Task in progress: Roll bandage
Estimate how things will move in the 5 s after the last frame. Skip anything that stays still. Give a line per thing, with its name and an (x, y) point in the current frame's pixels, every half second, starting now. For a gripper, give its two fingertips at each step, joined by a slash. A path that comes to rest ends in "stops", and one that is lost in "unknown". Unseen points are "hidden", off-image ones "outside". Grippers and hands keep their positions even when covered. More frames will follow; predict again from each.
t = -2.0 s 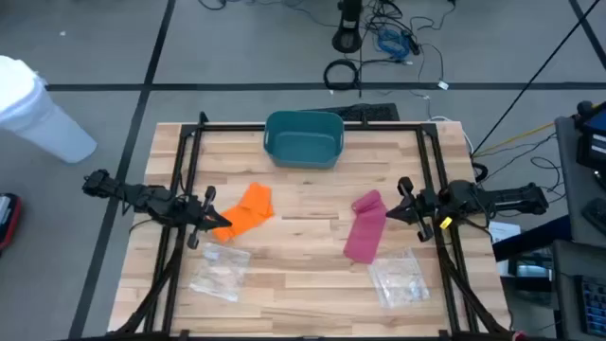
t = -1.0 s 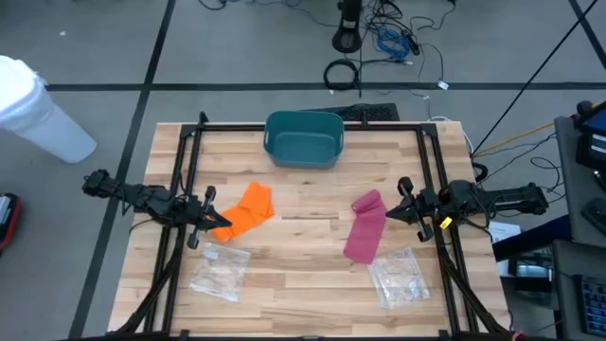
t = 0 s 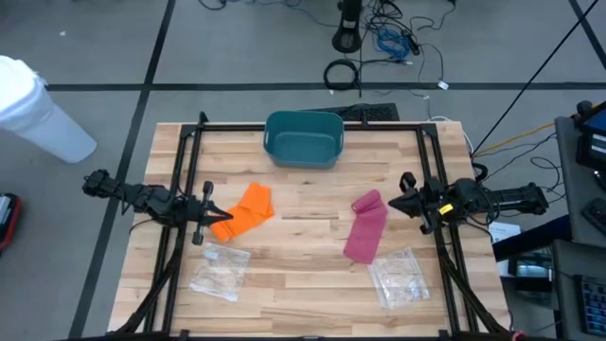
robot's left gripper: (233, 218)/(233, 219) (232, 214)/(232, 215) (233, 202)/(233, 203) (244, 208)/(244, 209) (238, 216)/(239, 216) (221, 224)/(225, 226) (213, 212)/(221, 215) (219, 235)/(225, 240) (221, 234)/(227, 240) (237, 211)/(244, 217) (226, 195)/(233, 201)
robot's right gripper: (388, 202)/(388, 202) (386, 194)/(386, 194) (369, 192)/(369, 192) (357, 191)/(357, 191) (348, 205)/(349, 199) (339, 206)/(340, 196) (334, 210)/(335, 200) stops

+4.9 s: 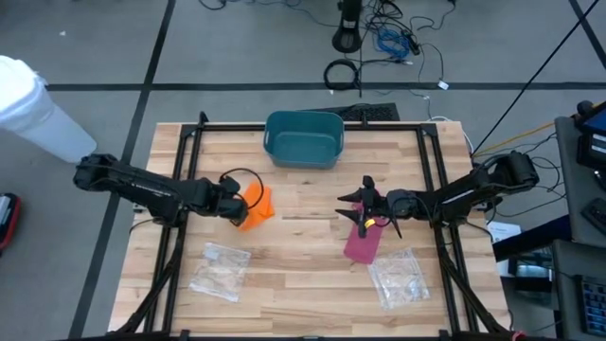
orange bandage: (250, 209) (249, 209) (249, 208) (250, 207) (252, 209) (253, 212) (254, 213) (255, 215) (266, 202) (295, 191) (309, 193)
robot's left gripper: (226, 196)/(233, 202) (223, 198)/(230, 203) (221, 201)/(228, 206) (220, 208)/(227, 211) (230, 211)/(236, 214) (226, 213)/(233, 217) (232, 215)/(236, 217) (235, 215)/(235, 215) (260, 194)/(260, 194) (286, 179)/(286, 179) (301, 182)/(301, 182)
robot's right gripper: (335, 209)/(337, 199) (335, 215)/(336, 206) (336, 218)/(337, 208) (337, 220)/(338, 211) (337, 222)/(338, 212) (337, 222)/(338, 212) (337, 222)/(338, 212) (337, 220)/(338, 213) (337, 209)/(337, 206) (328, 206)/(330, 193) (332, 202)/(335, 190)

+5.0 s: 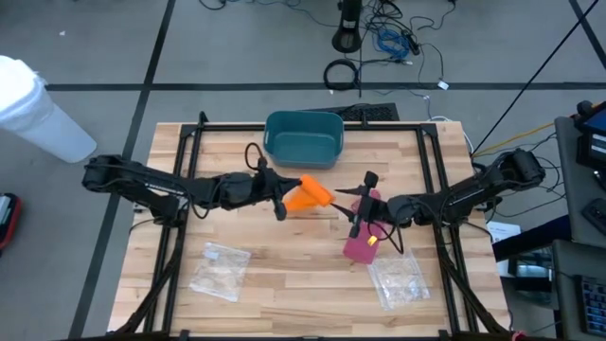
orange bandage: (309, 193) (312, 192) (315, 192) (317, 192) (322, 195) (326, 197) (329, 199) (329, 198) (329, 198) (328, 201) (328, 205)
robot's left gripper: (301, 182)/(301, 182) (302, 180)/(302, 180) (305, 181)/(305, 181) (309, 186)/(309, 186) (305, 194)/(305, 200) (310, 192)/(311, 198) (313, 183)/(315, 197) (325, 190)/(326, 203) (323, 206)/(323, 207) (317, 232)/(317, 232) (316, 217)/(317, 222)
robot's right gripper: (332, 202)/(335, 190) (333, 199)/(337, 188) (332, 197)/(336, 186) (333, 193)/(335, 190) (341, 189)/(341, 189) (348, 191)/(348, 191) (345, 192)/(345, 192) (341, 191)/(341, 191) (345, 188)/(345, 188) (348, 171)/(348, 171) (350, 176)/(350, 176)

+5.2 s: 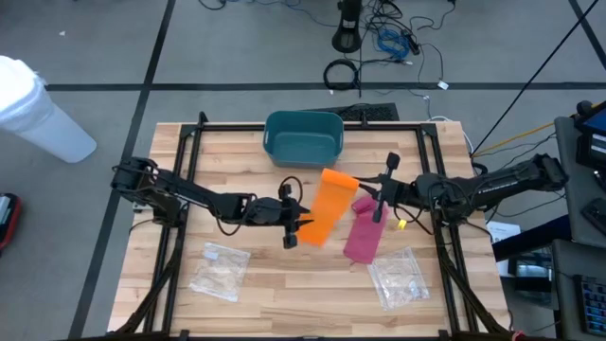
orange bandage: (328, 207) (334, 214) (332, 220) (328, 218) stops
robot's left gripper: (312, 213)/(313, 221) (316, 204)/(316, 214) (318, 204)/(318, 215) (318, 198)/(318, 208) (318, 197)/(318, 207) (318, 197)/(318, 206) (318, 199)/(318, 207) (319, 204)/(318, 206) (319, 204)/(319, 206) (318, 202)/(318, 203) (317, 196)/(317, 197)
robot's right gripper: (353, 180)/(353, 180) (358, 203)/(358, 203) (354, 199)/(354, 199) (347, 199)/(347, 199) (348, 196)/(348, 196) (346, 195)/(346, 195) (347, 193)/(347, 193) (343, 192)/(343, 192) (343, 192)/(343, 192) (354, 186)/(356, 175) (359, 194)/(360, 183)

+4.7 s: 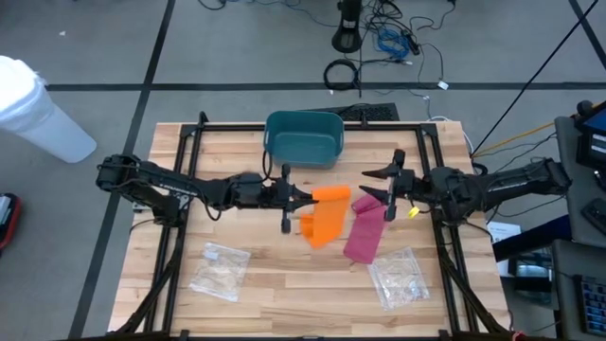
orange bandage: (327, 215) (326, 213) (326, 211) (324, 209) (324, 208) (327, 206) (329, 204) (330, 203) (330, 198) (330, 194) (334, 200)
robot's left gripper: (318, 200)/(318, 200) (317, 194)/(317, 195) (315, 193)/(315, 194) (314, 192)/(314, 193) (313, 195)/(313, 195) (313, 216)/(313, 217) (310, 224)/(310, 224) (312, 226)/(312, 226) (314, 209)/(314, 210) (313, 213)/(313, 213) (310, 218)/(310, 218)
robot's right gripper: (360, 185)/(362, 174) (357, 199)/(358, 189) (349, 204)/(350, 194) (340, 206)/(341, 198) (330, 206)/(330, 205) (333, 189)/(333, 189) (341, 178)/(341, 178) (333, 175)/(333, 175) (333, 201)/(333, 201) (341, 180)/(342, 176) (347, 184)/(348, 177)

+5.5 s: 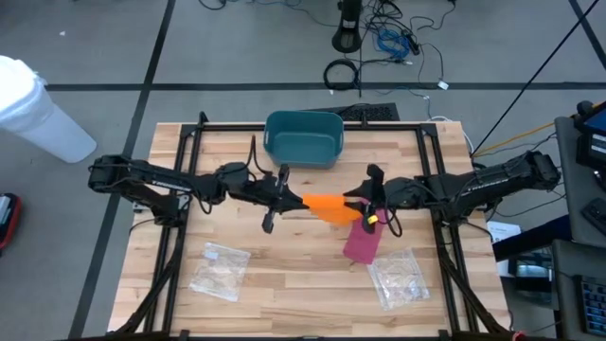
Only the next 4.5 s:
orange bandage: (334, 208) (332, 213) (330, 211) (330, 207) (329, 203) (331, 202) (333, 200) (334, 197) (335, 194) (337, 183)
robot's left gripper: (309, 207)/(309, 207) (309, 203)/(309, 204) (309, 201)/(309, 202) (306, 222)/(306, 222) (310, 226)/(310, 227) (311, 206)/(311, 207) (314, 200)/(314, 200) (317, 195)/(317, 196) (313, 184)/(313, 184) (315, 179)/(315, 179)
robot's right gripper: (342, 204)/(343, 197) (335, 213)/(336, 207) (326, 216)/(326, 216) (331, 182)/(331, 182) (327, 178)/(327, 178) (327, 207)/(327, 207) (328, 210)/(327, 206) (337, 195)/(337, 190) (338, 208)/(339, 197) (340, 192)/(340, 185)

